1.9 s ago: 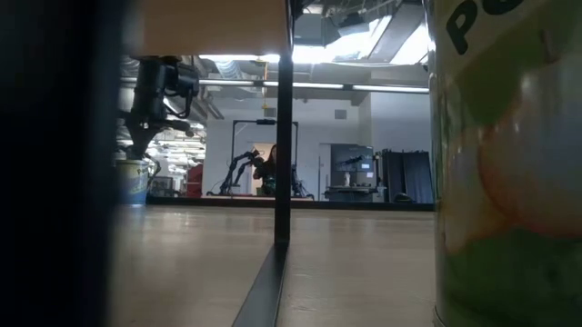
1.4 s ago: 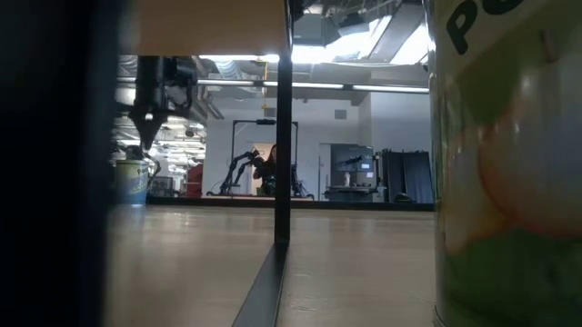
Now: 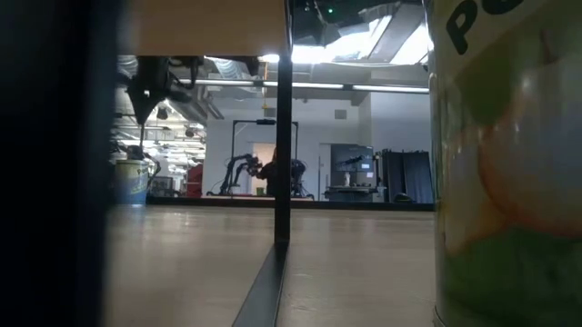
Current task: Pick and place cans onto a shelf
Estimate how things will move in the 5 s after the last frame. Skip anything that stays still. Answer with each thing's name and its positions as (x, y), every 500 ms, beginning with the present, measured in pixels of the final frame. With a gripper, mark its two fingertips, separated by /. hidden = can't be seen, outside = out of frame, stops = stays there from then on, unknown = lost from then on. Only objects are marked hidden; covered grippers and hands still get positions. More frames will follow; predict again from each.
black robot gripper: (140, 125)/(143, 125) (145, 148)/(147, 147) (142, 159)/(145, 158) (141, 163)/(145, 162) (141, 163)/(145, 162) (153, 105)/(158, 104) outside outside outside outside outside

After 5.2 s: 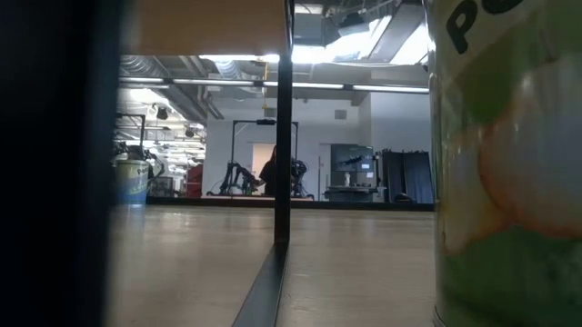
black robot gripper: outside outside (152, 70)/(156, 70) (151, 112)/(155, 111) (146, 133)/(150, 132) (145, 139)/(149, 138) (141, 139)/(145, 138) (138, 142)/(142, 141) (139, 150)/(144, 149) (139, 159)/(145, 158) (140, 165)/(145, 164)

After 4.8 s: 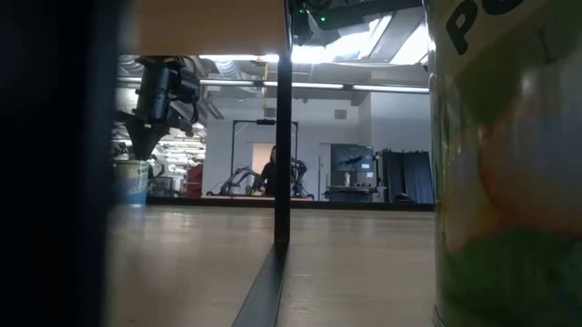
black robot gripper: (140, 164)/(145, 163) (140, 165)/(145, 164) (139, 166)/(145, 164) (139, 166)/(146, 164) (138, 166)/(146, 164) (137, 165)/(146, 164) (128, 147)/(136, 146) (123, 146)/(130, 145) (119, 179)/(128, 177) (143, 186)/(149, 183) (164, 183)/(169, 182)

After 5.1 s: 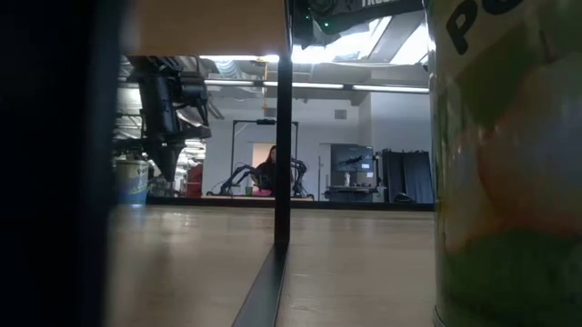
blue peas can: (131, 182) hidden hidden hidden hidden hidden (131, 182) (129, 182) (135, 165) hidden hidden
wooden shelf with black metal frame: (114, 136) (139, 136) (153, 136) (156, 136) (156, 136) (157, 136) (162, 136) stops
black robot gripper: (168, 183)/(173, 182) (173, 183)/(178, 182) (173, 170)/(178, 170) (161, 152)/(166, 152) (147, 160)/(153, 160) (142, 164)/(149, 164) (140, 169)/(147, 168) (138, 169)/(146, 168) (140, 151)/(147, 150) (149, 128)/(157, 127) (164, 104)/(171, 104)

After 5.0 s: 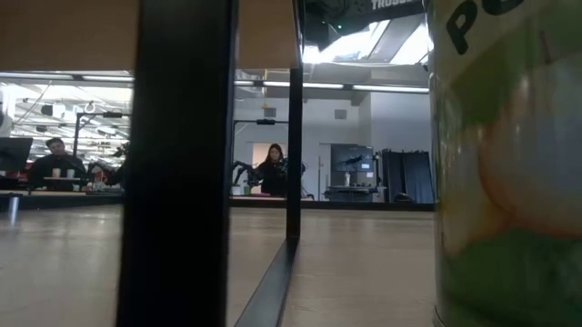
blue peas can: hidden hidden (233, 110) (239, 157) (245, 167) (252, 177) (256, 183) stops
black robot gripper: (164, 104)/(171, 104) (196, 90)/(203, 90) (225, 91)/(233, 90) (236, 135)/(244, 133) (242, 139)/(249, 138) (248, 143)/(254, 142) (257, 111)/(263, 110) (262, 53)/(270, 53) (260, 57)/(270, 56) (263, 88)/(272, 85) (262, 115)/(271, 113)

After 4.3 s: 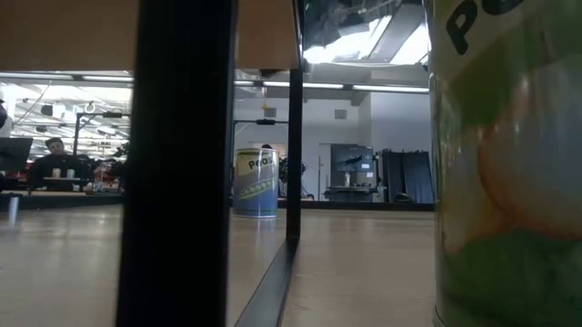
blue peas can: (256, 183) (256, 183) (256, 183) (256, 183) (250, 183) (247, 183) (250, 150) (245, 64) hidden hidden hidden
black robot gripper: (263, 77)/(272, 74) (262, 104)/(272, 101) (261, 131)/(271, 129) (263, 158)/(273, 156) (256, 159)/(267, 159) (253, 159)/(262, 158) (254, 124)/(263, 124) (251, 38)/(260, 38) outside outside outside

